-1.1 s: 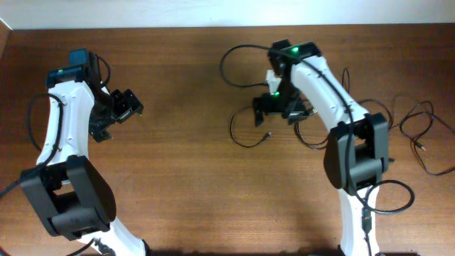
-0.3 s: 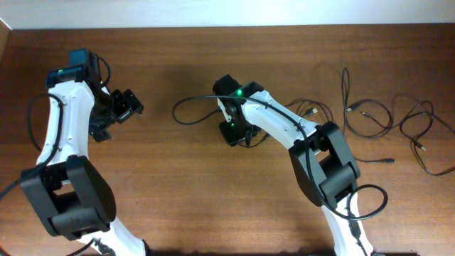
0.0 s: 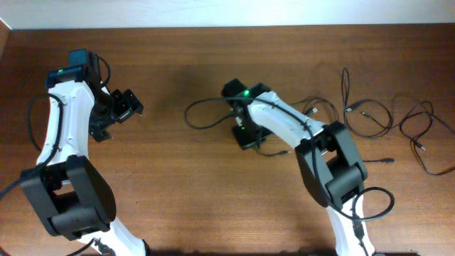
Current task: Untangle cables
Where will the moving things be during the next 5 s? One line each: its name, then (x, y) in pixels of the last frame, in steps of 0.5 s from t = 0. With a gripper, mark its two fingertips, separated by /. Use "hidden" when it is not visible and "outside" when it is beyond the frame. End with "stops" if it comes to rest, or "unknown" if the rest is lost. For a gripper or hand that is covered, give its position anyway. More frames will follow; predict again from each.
coiled thin black cable: (293, 126) (327, 122) (343, 120) stops
robot's right gripper: (255, 144)/(255, 144) (318, 131)/(323, 131) (307, 118)/(340, 118) (307, 103)/(343, 101) (338, 87)/(383, 88) (385, 82)/(441, 84) (375, 146)/(423, 144) (341, 144)/(381, 143) (326, 154)/(362, 153) stops

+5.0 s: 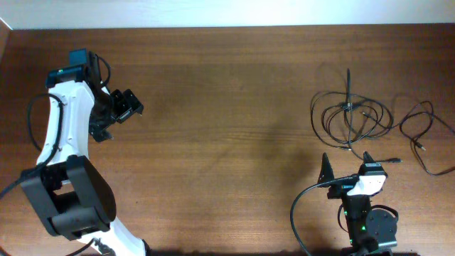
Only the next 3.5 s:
robot's left gripper: (113, 136)/(141, 114) (96, 123)/(126, 98) (81, 119)/(115, 93) (125, 114)/(154, 99) (132, 158)/(162, 148) (129, 167)/(160, 159) (122, 160)/(156, 153) (122, 160)/(156, 153)

